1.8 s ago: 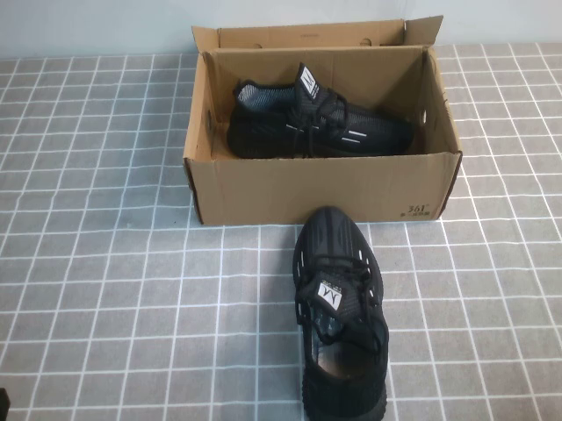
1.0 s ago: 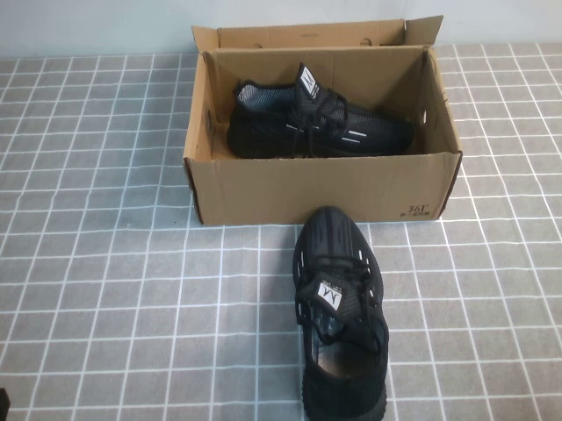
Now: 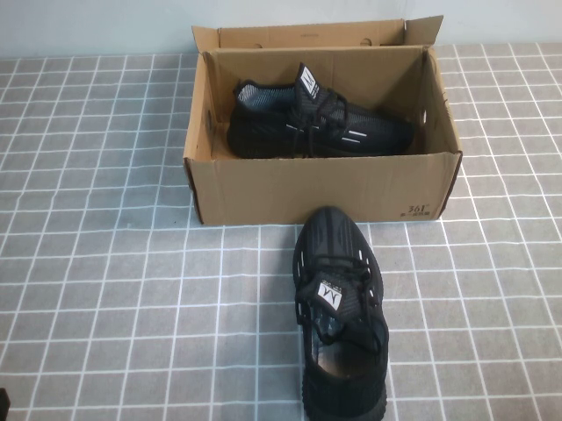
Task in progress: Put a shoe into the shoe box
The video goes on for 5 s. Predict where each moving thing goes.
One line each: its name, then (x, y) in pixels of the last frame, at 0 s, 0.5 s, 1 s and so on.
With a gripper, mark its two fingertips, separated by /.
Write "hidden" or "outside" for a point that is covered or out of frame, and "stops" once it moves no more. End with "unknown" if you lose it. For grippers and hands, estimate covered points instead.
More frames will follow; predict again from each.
black sneaker: (341, 316) (341, 316) (341, 316) (341, 316) (341, 316) (341, 316) (341, 316) (341, 316) (341, 316) (344, 316) (358, 304)
robot's right gripper: outside outside outside (540, 320)/(540, 320) (384, 355)/(384, 355) (306, 340)/(323, 308) (311, 331)/(328, 285) (311, 330)/(327, 281) (327, 306)/(341, 260) (326, 291)/(329, 282) (371, 250)/(372, 247)

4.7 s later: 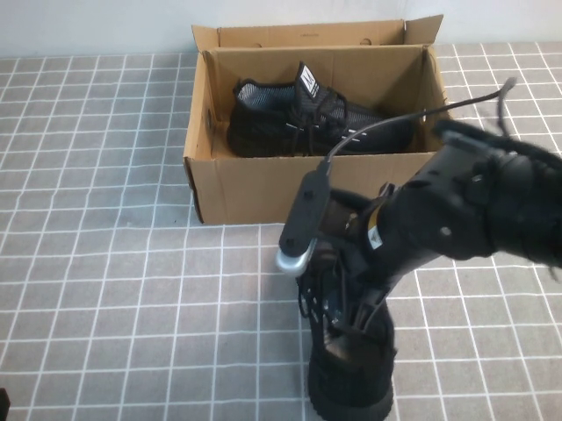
black sneaker: (346, 316) (366, 296) (387, 276) (384, 248) (383, 199) (406, 126) (398, 123) (386, 141) (388, 139) (393, 139) (401, 140)
robot's left gripper: outside outside outside outside outside (99, 173)/(99, 173) (197, 105)/(197, 105) (239, 79)/(239, 79) (287, 50)/(296, 80) (322, 67)/(330, 105) (359, 40)/(363, 82)
robot's right gripper: (332, 287)/(333, 284) (399, 206)/(401, 204) (387, 189)/(388, 186) (370, 200)/(371, 197) (380, 120)/(381, 118) (421, 48)/(423, 46) (382, 58)/(383, 56) (363, 70)/(363, 68) (363, 70)/(363, 68) (358, 68)/(358, 66) (357, 69)/(357, 67)

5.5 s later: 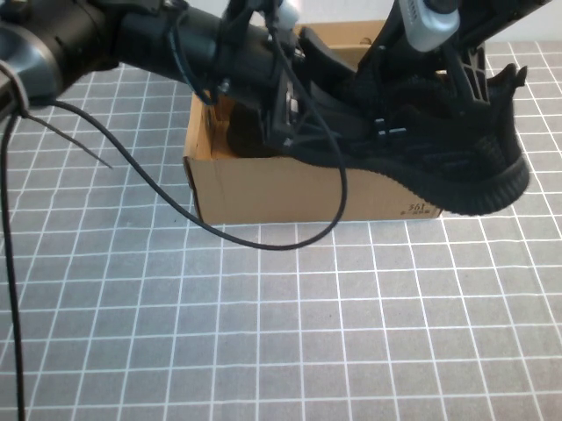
black sneaker: (408, 140) (424, 136) (379, 158) (358, 139) (337, 121) (325, 115) (325, 128) (329, 140) (333, 146) (334, 148) (332, 153)
robot's left gripper: (368, 89)/(372, 122) (387, 127)/(387, 130) (369, 144)/(369, 146) (342, 44)/(342, 46) (330, 84)/(330, 86) (328, 104)/(328, 105) (329, 117)/(329, 119) (333, 144)/(333, 145) (336, 144)/(337, 145) (337, 151)/(337, 153) (334, 136)/(339, 153)
robot's right gripper: (359, 77)/(359, 74) (366, 91)/(365, 88) (390, 48)/(404, 9) outside outside outside outside outside outside outside outside

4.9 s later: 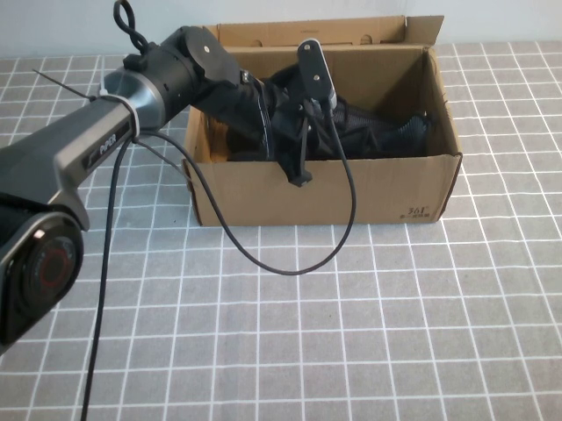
robot's left gripper: (335, 148)/(337, 157) (313, 43)/(334, 70) outside outside outside (60, 352)/(60, 352) (86, 415)/(86, 415) (86, 416)/(86, 416) (86, 416)/(86, 416) (86, 416)/(86, 416) (83, 405)/(83, 405)

